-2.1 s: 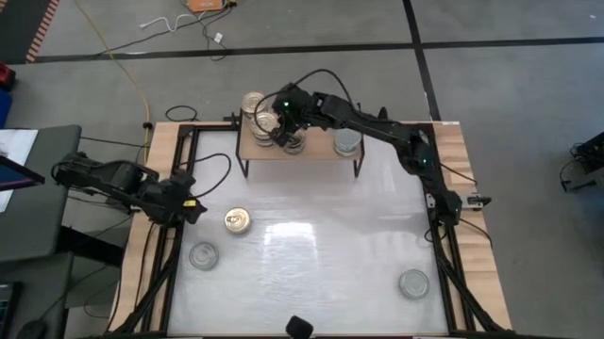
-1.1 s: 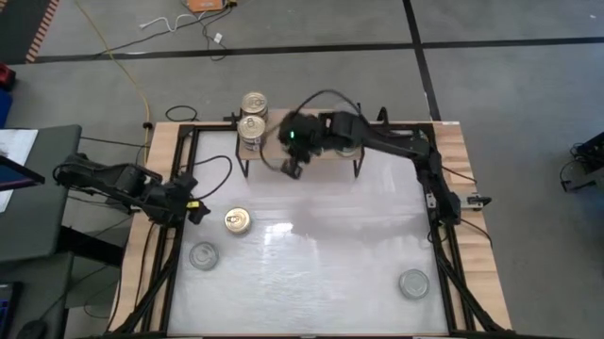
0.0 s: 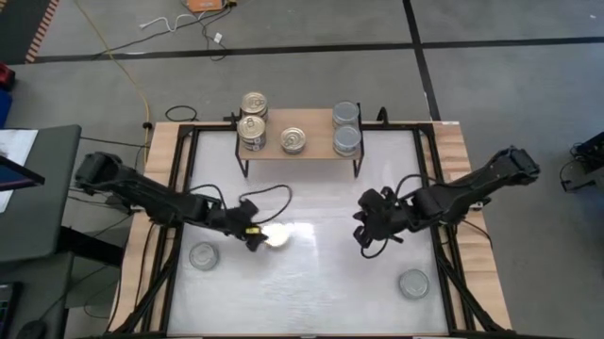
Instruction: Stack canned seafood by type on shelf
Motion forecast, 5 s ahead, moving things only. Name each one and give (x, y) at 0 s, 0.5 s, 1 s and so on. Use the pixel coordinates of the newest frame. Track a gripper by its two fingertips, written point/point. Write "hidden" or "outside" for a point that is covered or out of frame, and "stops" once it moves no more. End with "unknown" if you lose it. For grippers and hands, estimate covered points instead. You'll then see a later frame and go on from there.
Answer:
gold pull-tab can: (275, 235) (291, 241) (308, 248) (321, 252) (321, 252) (321, 253) (319, 255) (319, 256) stops
robot's left gripper: (260, 229)/(267, 236) (276, 228)/(283, 233) (295, 237)/(304, 242) (304, 245)/(313, 249) (304, 246)/(314, 250) (304, 247)/(313, 251) (304, 247)/(313, 251) (302, 254)/(313, 255) (304, 259)/(314, 259) (311, 267)/(320, 266) (313, 263)/(322, 262)
robot's right gripper: (354, 215)/(355, 215) (352, 226)/(353, 225) (346, 235)/(350, 232) (335, 253)/(342, 248) (329, 249)/(335, 245) (329, 247)/(335, 244) (325, 249)/(330, 248) (326, 249)/(328, 248) (328, 249)/(330, 249) (329, 251)/(331, 251) (332, 253)/(333, 253)

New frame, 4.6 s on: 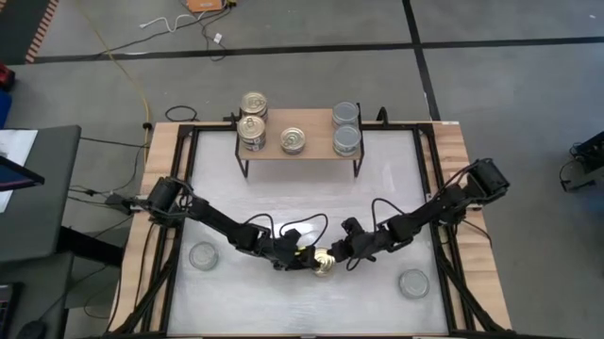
gold pull-tab can: (322, 262) (323, 259) (323, 256) (324, 254) (324, 253) (324, 253) (324, 253) (323, 253) (324, 252) (328, 249) (331, 222)
robot's left gripper: (311, 267)/(320, 266) (313, 261)/(323, 260) (316, 254)/(325, 252) (317, 251)/(325, 248) (316, 251)/(325, 248) (315, 251)/(325, 248) (314, 251)/(327, 247) (319, 259)/(330, 253) (317, 257)/(325, 254) (321, 253)/(327, 251) (326, 230)/(331, 227)
robot's right gripper: (330, 252)/(331, 251) (331, 252)/(333, 251) (331, 248)/(332, 247) (335, 245)/(335, 245) (335, 246)/(335, 246) (335, 246)/(335, 246) (335, 247)/(336, 247) (333, 245)/(334, 245) (333, 244)/(333, 244) (340, 237)/(343, 234) (362, 226)/(366, 221)

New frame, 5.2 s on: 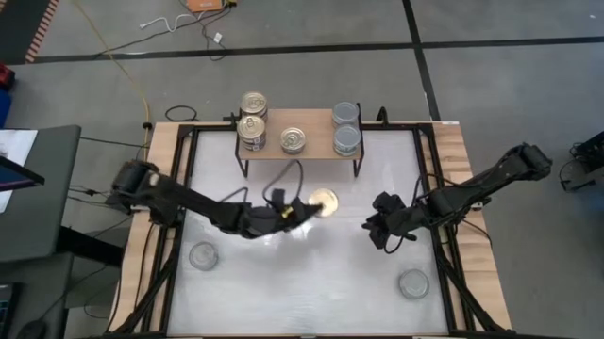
gold pull-tab can: (323, 202) (308, 173) (302, 179) (276, 194) (275, 196) (273, 200) (273, 207) (273, 208) (275, 205) (278, 200) (280, 196)
robot's left gripper: (319, 209)/(323, 206) (296, 167)/(301, 163) (297, 182)/(302, 179) (273, 198)/(276, 194) (275, 202)/(276, 198) (275, 204)/(276, 202) (274, 215)/(274, 215) (274, 215)/(274, 215) (274, 214)/(274, 214) (274, 212)/(275, 212) (262, 197)/(261, 200)
robot's right gripper: (363, 226)/(366, 221) (361, 226)/(364, 220) (343, 217)/(348, 210) (309, 216)/(315, 212) (280, 197)/(286, 198) (278, 197)/(285, 195) (276, 197)/(280, 193) (274, 202)/(278, 198) (274, 201)/(277, 198) (275, 203)/(278, 200) (282, 184)/(286, 182)

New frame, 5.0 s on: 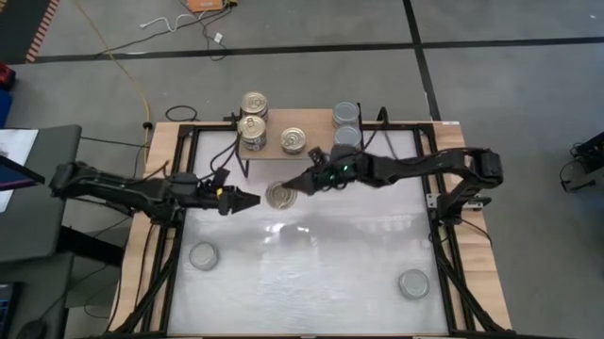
gold pull-tab can: (280, 196) (300, 137) (291, 133) (293, 127) (284, 134) (285, 132) (285, 131) (287, 133) stops
robot's right gripper: (282, 184)/(286, 182) (303, 130)/(309, 131) (292, 123)/(299, 125) (293, 119)/(301, 120) (286, 124)/(293, 124) (283, 127)/(291, 126) (286, 121)/(293, 121) (293, 120)/(300, 120) (288, 126)/(295, 125) stops

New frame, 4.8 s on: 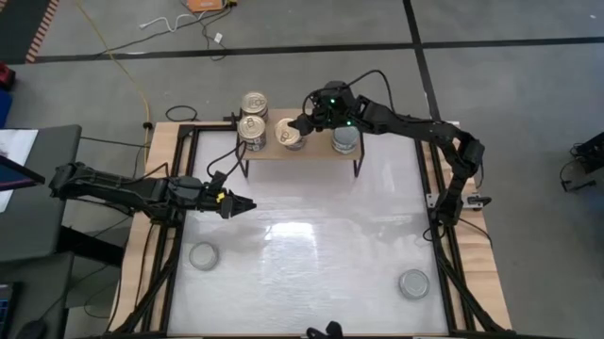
robot's left gripper: (254, 200)/(257, 204) (254, 200)/(257, 204) (253, 200)/(257, 205) (253, 200)/(258, 205) (255, 202)/(261, 207) (246, 200)/(253, 205) (244, 198)/(251, 203) (245, 197)/(252, 201) (253, 209)/(262, 215) (224, 243)/(238, 252) (197, 257)/(212, 265)
robot's right gripper: (288, 125)/(296, 123) (291, 123)/(302, 121) (293, 115)/(307, 112) (332, 134)/(348, 123) (329, 155)/(342, 146) (314, 131)/(315, 130) (302, 134)/(303, 134) (311, 138)/(312, 137) (347, 157)/(347, 157) (371, 209)/(372, 209) (363, 238)/(363, 238)

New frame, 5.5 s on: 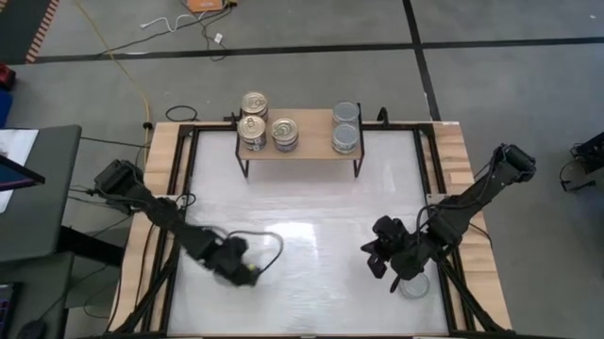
silver can: (226, 272) (299, 236) (301, 235) (301, 235) (301, 235) (296, 237) (291, 239) (289, 242) (291, 245) stops
robot's left gripper: (229, 268)/(243, 274) (294, 243)/(302, 248) (288, 241)/(298, 243) (279, 239)/(289, 241) (280, 228)/(291, 231) (277, 228)/(288, 230) (275, 231)/(287, 233) (280, 236)/(291, 237) (284, 239)/(294, 241) (279, 251)/(290, 252) (289, 256)/(299, 256)
robot's right gripper: (362, 248)/(363, 247) (360, 246)/(361, 246) (351, 245)/(354, 242) (325, 237)/(336, 231) (307, 234)/(315, 231) (304, 237)/(309, 235) (300, 238)/(305, 237) (298, 241)/(303, 239) stops

